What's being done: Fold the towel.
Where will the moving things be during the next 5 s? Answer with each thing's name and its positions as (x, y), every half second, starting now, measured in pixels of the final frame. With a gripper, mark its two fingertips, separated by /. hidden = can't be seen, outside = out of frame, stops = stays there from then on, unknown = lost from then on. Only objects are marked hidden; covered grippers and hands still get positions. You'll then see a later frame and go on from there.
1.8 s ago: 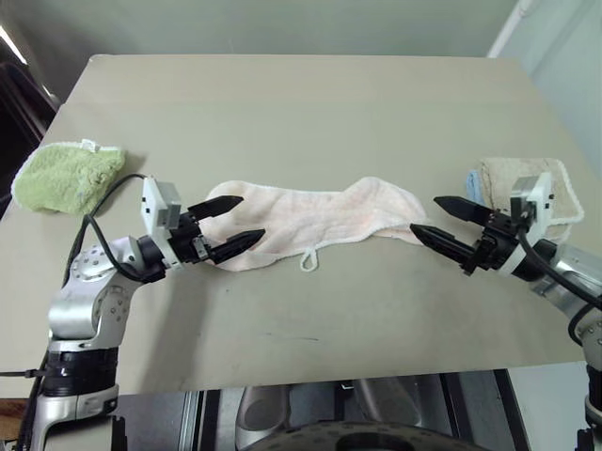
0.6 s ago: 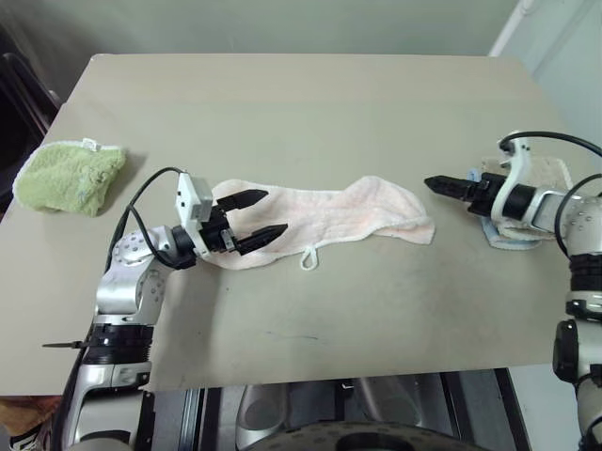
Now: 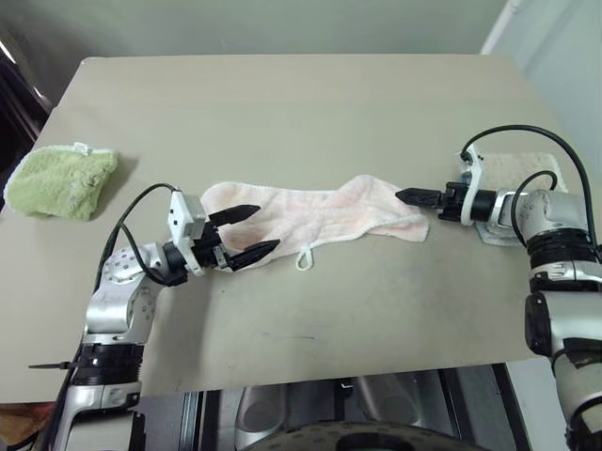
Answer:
pink towel: (303, 220) (302, 219) (314, 214) (325, 210) (342, 197) (349, 195) (347, 196) (343, 197) (341, 194) (328, 103) (309, 153)
left gripper: (261, 208)/(280, 241) (262, 208)/(282, 241) (232, 176)/(259, 205) (201, 145)/(235, 169) (212, 160)/(239, 180) (215, 152)/(237, 170) (226, 157)/(240, 169) (238, 165)/(246, 171) (242, 156)/(244, 157) (179, 57)/(183, 57) (168, 124)/(171, 125)
right gripper: (403, 200)/(395, 194) (399, 207)/(393, 203) (409, 188)/(403, 187) (419, 170)/(413, 171) (436, 142)/(429, 144) (435, 142)/(427, 145) (430, 146)/(422, 149) (424, 149)/(417, 152) (431, 145)/(424, 148) (469, 61)/(463, 62) (448, 125)/(443, 126)

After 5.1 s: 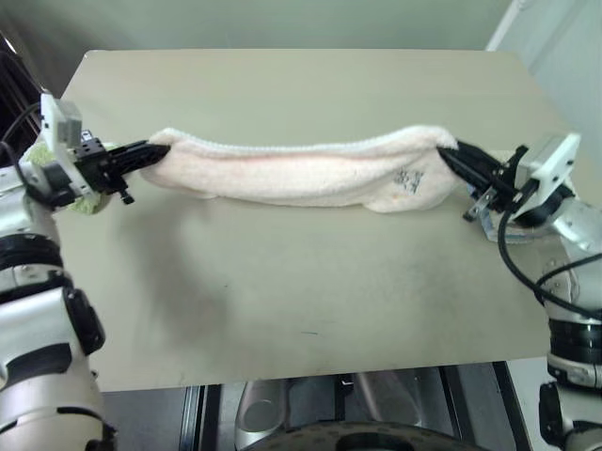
pink towel: (306, 171) (287, 232) (290, 262) (292, 276) (293, 268) (292, 262) (288, 257) stops
left gripper: (168, 146)/(171, 148) (164, 221)/(167, 223) (160, 258)/(162, 260) (161, 263)/(164, 265) (179, 232)/(182, 234) (180, 223)/(185, 227) (169, 195)/(188, 209) (190, 184)/(209, 204) (177, 182)/(199, 204) (188, 191)/(201, 220) (232, 218)/(241, 250)
right gripper: (441, 146)/(436, 147) (430, 242)/(424, 243) (433, 294)/(427, 296) (434, 311)/(428, 313) (431, 280)/(424, 284) (433, 260)/(420, 275) (448, 252)/(425, 275) (450, 242)/(429, 259) (441, 251)/(423, 263) (431, 293)/(422, 289) (414, 317)/(409, 302)

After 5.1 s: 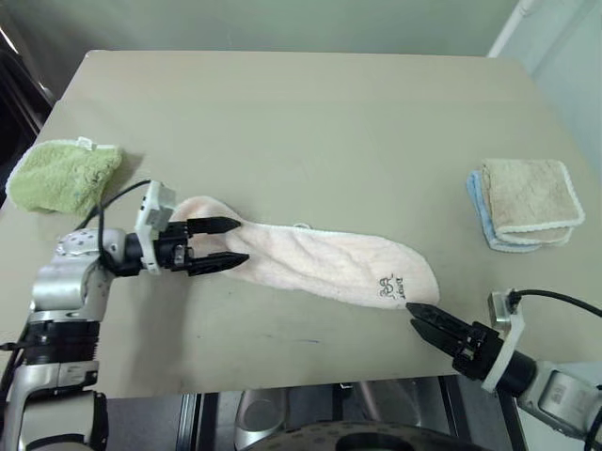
pink towel: (292, 256) (292, 256) (295, 254) (325, 251) (356, 250) (350, 250) (325, 239) (296, 246) (291, 247) stops
left gripper: (242, 224)/(250, 256) (252, 229)/(260, 261) (246, 226)/(255, 258) (246, 217)/(254, 246) (245, 208)/(252, 232) (243, 191)/(253, 213) (249, 191)/(262, 212) (250, 193)/(262, 216) (260, 193)/(273, 217) (264, 190)/(278, 215) (272, 185)/(285, 211)
right gripper: (410, 320)/(405, 303) (415, 294)/(411, 268) (413, 277)/(410, 267) (454, 261)/(452, 258) (492, 251)/(490, 247) (479, 243)/(476, 240) (405, 213)/(402, 210) (333, 243)/(329, 241) (300, 255)/(296, 253) (301, 256)/(293, 260) (314, 231)/(296, 247)

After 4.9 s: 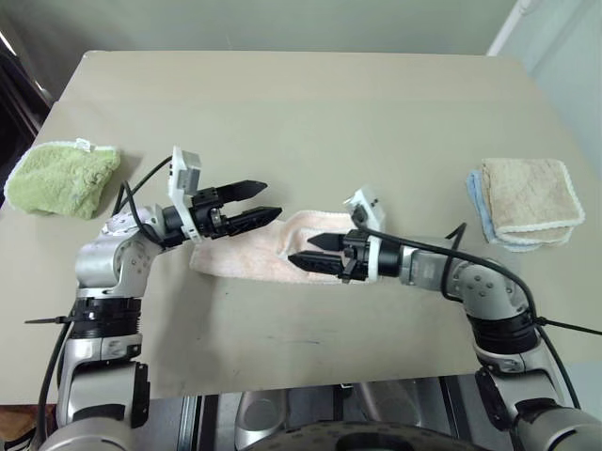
left gripper: (268, 185)/(282, 210) (288, 185)/(295, 215) (301, 217)/(306, 252) (306, 232)/(310, 269) (301, 210)/(306, 231) (317, 252)/(319, 258) (316, 254)/(317, 258) (249, 239)/(250, 242) (188, 260)/(192, 253) (190, 276)/(195, 254) (208, 260)/(216, 233)
right gripper: (307, 241)/(287, 257) (342, 195)/(334, 204) (336, 213)/(331, 216) (332, 222)/(330, 222) (333, 224)/(330, 225) (335, 222)/(332, 223) (336, 219)/(333, 220) (323, 207)/(321, 209) (308, 202)/(305, 204) (305, 207)/(302, 209) (309, 209)/(306, 211)

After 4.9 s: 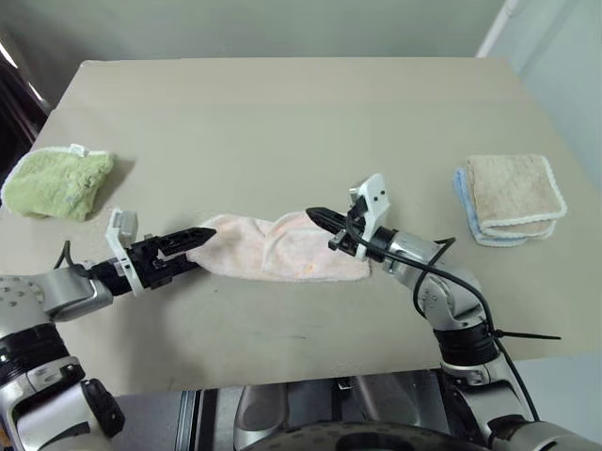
pink towel: (279, 248) (278, 248) (277, 248) (298, 239) (320, 243) (331, 249) (336, 250) (336, 250) (336, 250) (338, 250) (344, 251)
left gripper: (209, 260)/(217, 231) (205, 257)/(210, 241) (200, 254)/(202, 251) (249, 213)/(251, 211) (307, 232)/(310, 231) (341, 258)/(344, 257) (360, 260)/(362, 259) (342, 233)/(344, 234) (324, 206)/(326, 208) (326, 209)/(327, 212) (340, 231)/(341, 234)
right gripper: (309, 209)/(306, 210) (309, 210)/(307, 211) (310, 210)/(308, 212) (333, 198)/(331, 200) (368, 187)/(365, 188) (388, 184)/(385, 185) (392, 184)/(390, 186) (379, 186)/(377, 188) (366, 187)/(364, 189) (354, 205)/(351, 206) (353, 235)/(350, 236)

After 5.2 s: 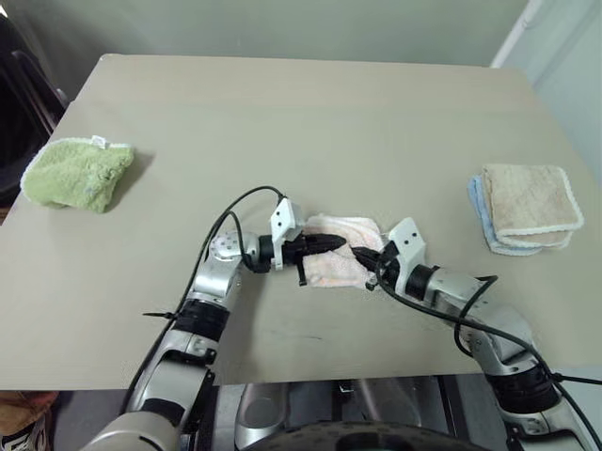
pink towel: (346, 252) (340, 251) (342, 251) (345, 251) (348, 251) (353, 253) (360, 255) (336, 230) (270, 167) (205, 103) (94, 101)
left gripper: (345, 240)/(346, 242) (304, 203)/(311, 221) (291, 214)/(301, 224) (302, 244)/(312, 240) (314, 262)/(325, 247) (329, 264)/(338, 251) (338, 262)/(343, 257) (316, 235)/(319, 233) (258, 166)/(260, 164) (200, 96)/(202, 94) (93, 91)/(94, 87)
right gripper: (353, 247)/(350, 248) (367, 220)/(351, 232) (366, 211)/(342, 233) (357, 214)/(333, 238) (353, 220)/(330, 248) (356, 222)/(333, 251) (376, 218)/(353, 244) (395, 207)/(375, 231) (389, 201)/(370, 224) (384, 196)/(364, 217) (373, 199)/(355, 221)

